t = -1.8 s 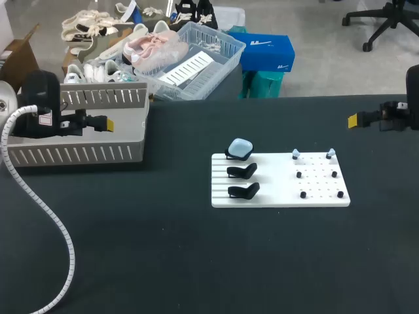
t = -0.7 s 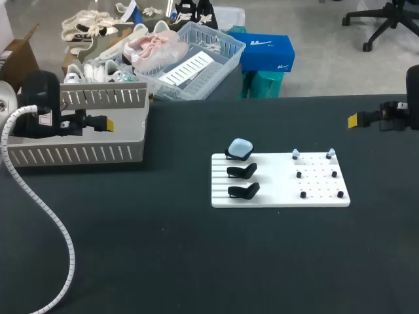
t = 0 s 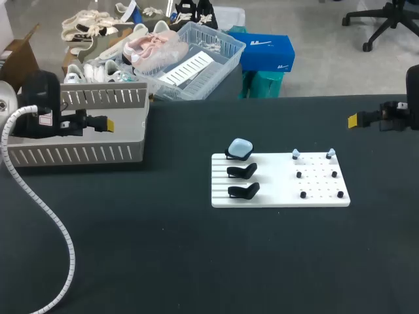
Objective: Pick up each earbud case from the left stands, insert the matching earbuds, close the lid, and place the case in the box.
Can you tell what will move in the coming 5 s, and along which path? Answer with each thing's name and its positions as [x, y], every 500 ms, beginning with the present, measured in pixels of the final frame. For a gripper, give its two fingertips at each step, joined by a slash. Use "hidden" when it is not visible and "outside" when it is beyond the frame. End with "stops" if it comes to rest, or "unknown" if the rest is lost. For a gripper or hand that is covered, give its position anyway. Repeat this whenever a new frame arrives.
robot's left gripper: [82, 132]/[113, 128] [103, 119]/[127, 127] [141, 101]/[154, 122] [175, 98]/[183, 122] [201, 108]/[206, 132] [216, 121]/[221, 144] [219, 131]/[224, 149] [223, 140]/[226, 157] [233, 141]/[236, 156] [237, 143]/[240, 156] [238, 145]/[240, 157]

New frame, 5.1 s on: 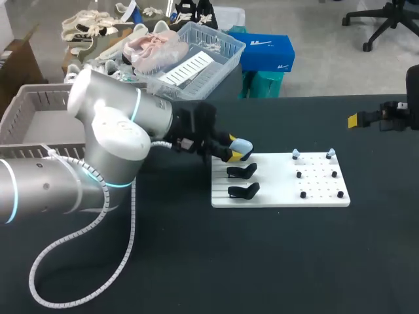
light blue earbud case: [240, 148] [241, 148] [241, 148] [241, 148] [241, 146] [241, 140] [241, 136] [240, 134] [244, 139] [254, 150] [264, 161]
robot's left gripper: [239, 147]/[241, 158] [239, 148]/[241, 157] [239, 146]/[241, 157] [239, 148]/[241, 155] [239, 147]/[241, 154] [240, 134]/[241, 142] [242, 129]/[242, 138] [241, 132]/[241, 141] [241, 133]/[241, 142] [259, 148]/[259, 157] [269, 159]/[270, 169]

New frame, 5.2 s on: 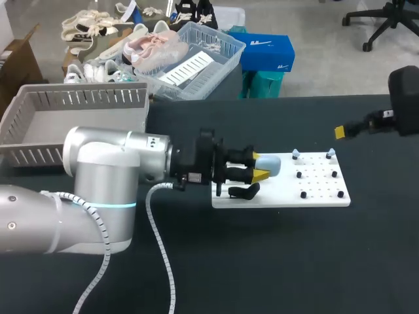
robot's right gripper: [339, 135]/[367, 131] [322, 160]/[349, 148] [303, 174]/[331, 160] [291, 183]/[320, 169] [279, 177]/[309, 165] [276, 174]/[305, 162] [274, 172]/[304, 161] [274, 170]/[304, 160] [273, 165]/[303, 153] [278, 147]/[309, 136] [318, 152]/[352, 140]

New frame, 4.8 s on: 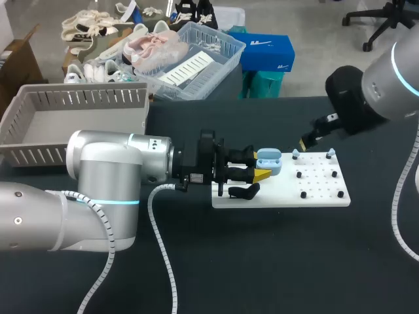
robot's right gripper: [304, 146]/[337, 135] [324, 158]/[360, 144] [325, 158]/[352, 148] [329, 155]/[343, 150] [328, 157]/[342, 151] [326, 157]/[340, 151] [326, 157]/[338, 152] [329, 156]/[335, 154] [329, 157]/[335, 154] [329, 152]/[335, 150] [325, 137]/[331, 134]

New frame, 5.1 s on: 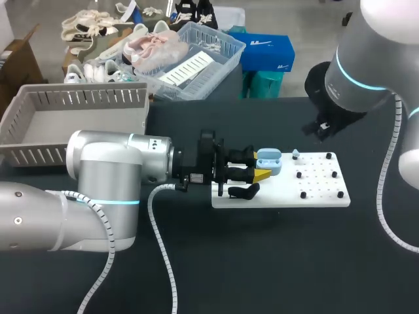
light blue earbud: hidden hidden hidden hidden hidden hidden [293, 154] [311, 148] [312, 155] [298, 155] [285, 156]
robot's right gripper: [323, 137]/[329, 134] [308, 148]/[314, 143] [293, 163]/[298, 158] [281, 161]/[286, 157] [289, 150]/[295, 147] [288, 159]/[296, 157] [288, 159]/[296, 157] [312, 150]/[320, 149] [308, 161]/[316, 163] [286, 158]/[293, 160] [282, 156]/[290, 158]

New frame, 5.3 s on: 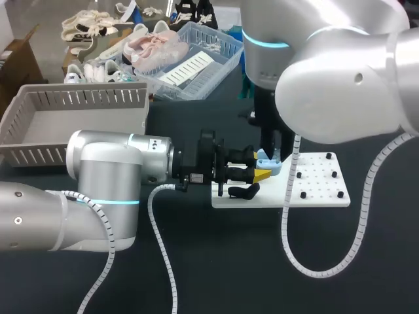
robot's right gripper: [276, 158]/[284, 160] [274, 157]/[281, 159] [273, 158]/[280, 160] [275, 159]/[283, 161] [275, 160]/[283, 161] [275, 160]/[282, 162] [274, 162]/[282, 163] [275, 162]/[282, 164] [267, 159]/[286, 163] [289, 147]/[310, 154] [312, 146]/[341, 157]

